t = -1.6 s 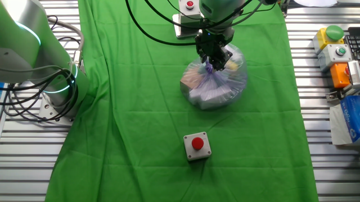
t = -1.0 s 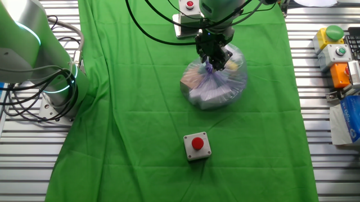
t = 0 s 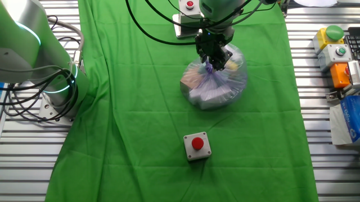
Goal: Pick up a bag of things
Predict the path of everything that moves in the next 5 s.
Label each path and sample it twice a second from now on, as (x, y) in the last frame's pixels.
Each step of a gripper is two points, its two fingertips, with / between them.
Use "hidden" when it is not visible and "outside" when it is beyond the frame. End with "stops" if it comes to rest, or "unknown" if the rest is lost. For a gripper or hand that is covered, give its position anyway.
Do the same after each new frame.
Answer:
gripper: (205, 62)/(214, 69) (205, 62)/(214, 69) (205, 62)/(214, 69) (205, 61)/(214, 69) (205, 61)/(214, 69) (205, 61)/(214, 69) (205, 61)/(214, 69) (202, 62)/(210, 69) (201, 63)/(210, 70) (202, 64)/(209, 71) (205, 67)/(206, 68)

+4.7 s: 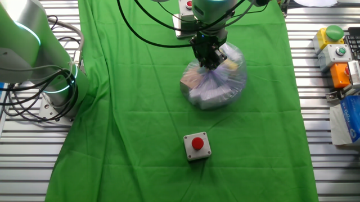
knotted translucent purple plastic bag of items: (214, 78) (214, 78) (214, 78) (213, 77) (213, 77) (211, 76) (209, 75) (207, 73) (204, 67) (200, 60) (197, 57)
gripper: (202, 65)/(208, 70) (206, 67)/(206, 68) (206, 65)/(207, 65) (206, 59)/(207, 59) (205, 54)/(206, 54) (204, 51)/(204, 51) (202, 47)/(202, 48) (199, 42)/(200, 42) (198, 32)/(199, 33) (192, 21)/(192, 22) (190, 14)/(190, 15)

